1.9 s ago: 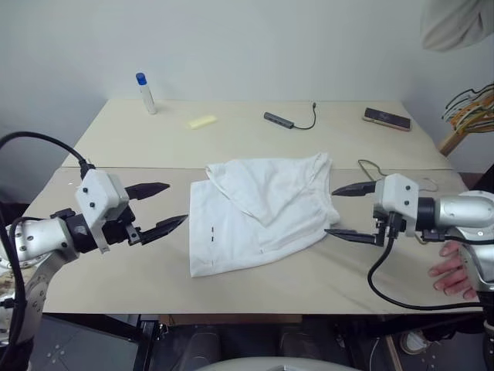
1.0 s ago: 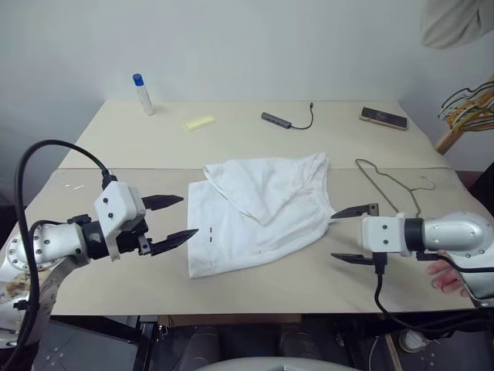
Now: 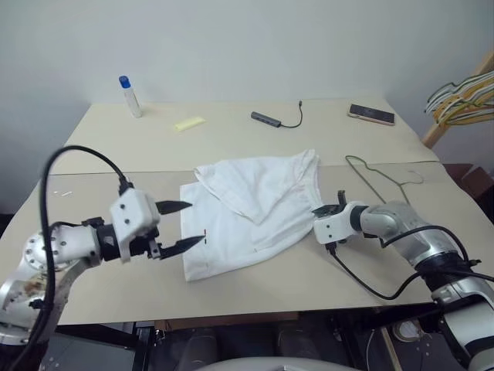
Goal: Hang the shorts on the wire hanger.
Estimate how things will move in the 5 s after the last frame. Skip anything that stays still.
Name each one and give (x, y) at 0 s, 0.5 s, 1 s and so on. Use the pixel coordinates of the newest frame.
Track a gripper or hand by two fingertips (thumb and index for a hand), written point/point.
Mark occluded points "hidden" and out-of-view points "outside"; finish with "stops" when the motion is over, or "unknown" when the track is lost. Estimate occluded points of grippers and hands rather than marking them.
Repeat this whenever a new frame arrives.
white shorts: (248, 213) (245, 214) (242, 215) (239, 185) (235, 48) (222, 196) (227, 220) (228, 239) stops
green wire hanger: (387, 185) (384, 184) (382, 183) (379, 184) (369, 172) (345, 172) (361, 177) (357, 176) stops
black smartphone: (371, 114) (368, 113) (365, 112) (391, 109) hidden hidden hidden hidden hidden hidden hidden
left gripper: (193, 204)/(206, 236) (188, 224)/(197, 245) (183, 243)/(187, 254) (186, 172)/(188, 176) (147, 26)/(150, 31) (169, 251)/(173, 257) (192, 286)/(197, 299) (194, 242)/(196, 270) (219, 185)/(228, 207) (226, 176)/(236, 197) (228, 178)/(238, 200)
right gripper: (311, 212)/(318, 234) (311, 215)/(315, 231) (310, 218)/(313, 227) (298, 140)/(299, 145) (327, 51)/(325, 56) (290, 194)/(293, 201) (305, 217)/(308, 229) (337, 224)/(339, 253) (368, 206)/(374, 222) (385, 203)/(385, 212) (385, 205)/(386, 211)
human hand: outside outside (368, 121)/(353, 97) (401, 109)/(384, 99) outside outside outside outside outside outside outside

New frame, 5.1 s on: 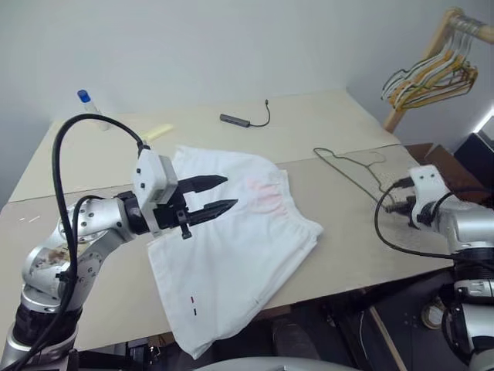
white shorts: (227, 239) (230, 239) (232, 239) (235, 238) (235, 237) (236, 236) (237, 236) (233, 237) (228, 239) (210, 245) (209, 245)
green wire hanger: (356, 173) (360, 174) (369, 189) (380, 207) (381, 212) (384, 210) (387, 212) (361, 184) (326, 150) (286, 145) (283, 143)
left gripper: (228, 179)/(239, 200) (223, 179)/(234, 200) (225, 180)/(236, 202) (225, 182)/(237, 203) (232, 182)/(243, 203) (230, 186)/(241, 207) (229, 186)/(240, 209) (227, 159)/(238, 178) (225, 123)/(235, 140) (247, 157)/(255, 187) (248, 172)/(252, 186)
right gripper: (385, 206)/(386, 210) (377, 197)/(378, 201) (381, 217)/(382, 221) (385, 245)/(387, 250) (380, 233)/(381, 238) (383, 238)/(384, 243) (396, 238)/(398, 242) (388, 200)/(388, 204) (372, 152)/(370, 156) (336, 134)/(334, 138) (334, 130)/(332, 134)

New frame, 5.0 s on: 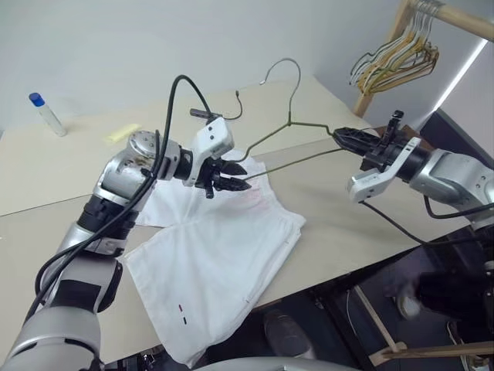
white shorts: (209, 245) (209, 245) (213, 244) (219, 240) (222, 239) (222, 239) (221, 240) (215, 241) stops
green wire hanger: (283, 143) (281, 182) (285, 224) (291, 228) (294, 230) (296, 230) (287, 192) (290, 195) (289, 195) (285, 192) (282, 189)
left gripper: (248, 172)/(252, 186) (232, 169)/(235, 176) (231, 176)/(234, 183) (224, 197)/(227, 204) (228, 198)/(231, 206) (226, 194)/(229, 202) (224, 174)/(226, 182) (228, 151)/(229, 169) (239, 171)/(234, 206) (246, 188)/(243, 216) (241, 191)/(241, 200)
right gripper: (334, 130)/(332, 134) (337, 123)/(326, 154) (334, 147)/(323, 182) (348, 199)/(349, 231) (330, 202)/(330, 221) (330, 210)/(330, 215) (333, 190)/(333, 194) (338, 193)/(338, 198) (338, 195)/(338, 199) (332, 191)/(332, 195) (330, 190)/(329, 195)

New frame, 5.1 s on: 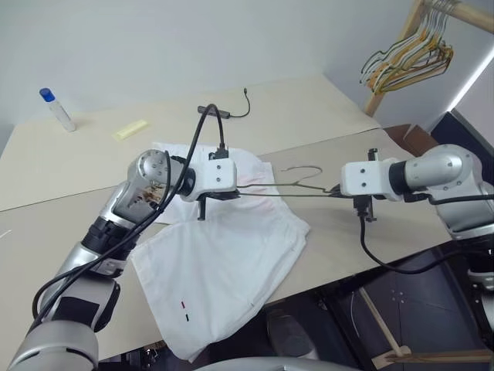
white shorts: (214, 242) (214, 242) (215, 241) (218, 239) (222, 239) (225, 239) (228, 238) (235, 236) (239, 236) stops
green wire hanger: (281, 189) (271, 186) (279, 176) (277, 175) (294, 177) (327, 191) (337, 206) (341, 204) (348, 205) (344, 208) (339, 205)
left gripper: (239, 192)/(240, 196) (227, 190)/(228, 195) (230, 184)/(231, 189) (230, 182)/(230, 190) (224, 162)/(228, 190) (208, 149)/(220, 188) (205, 169)/(215, 209) (200, 170)/(212, 210) stops
right gripper: (330, 190)/(329, 196) (337, 162)/(330, 195) (318, 166)/(311, 193) (313, 182)/(310, 188) (327, 205)/(325, 209) (340, 238)/(340, 241) (341, 255)/(341, 258) (344, 251)/(344, 254) (351, 254)/(351, 257) (352, 260)/(352, 263) (349, 257)/(349, 260)

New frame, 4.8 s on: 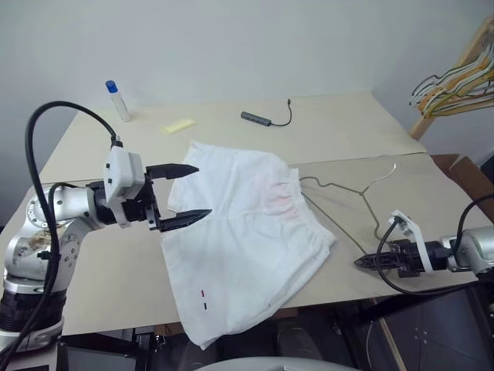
white shorts: (240, 236) (243, 234) (241, 234) (236, 231) (226, 235) (214, 242) (206, 246) (207, 244) (206, 244) (215, 243) (226, 242)
green wire hanger: (345, 208) (330, 201) (316, 196) (312, 179) (294, 176) (273, 178) (259, 178) (252, 158) (248, 154) (243, 162) (237, 172)
left gripper: (199, 169)/(212, 209) (197, 173)/(210, 214) (195, 173)/(209, 214) (200, 168)/(213, 209) (206, 172)/(215, 200) (212, 177)/(217, 191) (216, 178)/(218, 182) (207, 175)/(209, 178) (203, 176)/(205, 180) (200, 183)/(202, 186) (197, 189)/(198, 193)
right gripper: (354, 261)/(354, 264) (341, 250)/(341, 253) (328, 242)/(329, 245) (331, 225)/(331, 228) (325, 214)/(324, 218) (315, 206)/(314, 210) (308, 200)/(306, 205) (342, 183)/(324, 200) (287, 203)/(269, 218) (282, 205)/(269, 216) (294, 200)/(287, 207)

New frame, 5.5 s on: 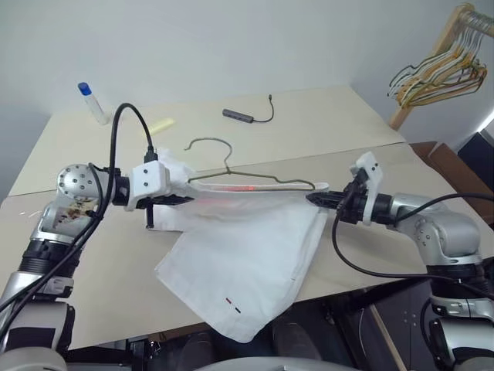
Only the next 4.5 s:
white shorts: (237, 241) (238, 241) (238, 242) (238, 242) (241, 239) (244, 237) (247, 236) (250, 238) (262, 243) (325, 225)
green wire hanger: (232, 182) (231, 179) (231, 184) (232, 188) (237, 187) (241, 187) (245, 186) (251, 188) (284, 187) (382, 170)
left gripper: (193, 196)/(194, 199) (194, 196)/(195, 199) (194, 201)/(196, 204) (195, 205)/(196, 208) (197, 201)/(198, 204) (199, 196)/(200, 200) (203, 193)/(205, 197) (211, 193)/(213, 197) (202, 138)/(214, 168) (222, 84)/(245, 114)
right gripper: (306, 195)/(306, 198) (307, 194)/(306, 197) (307, 197)/(306, 199) (306, 197)/(305, 202) (301, 187)/(296, 202) (295, 178)/(288, 202) (288, 181)/(279, 205) (285, 198)/(282, 205) (310, 211)/(307, 215) (383, 205)/(381, 209)

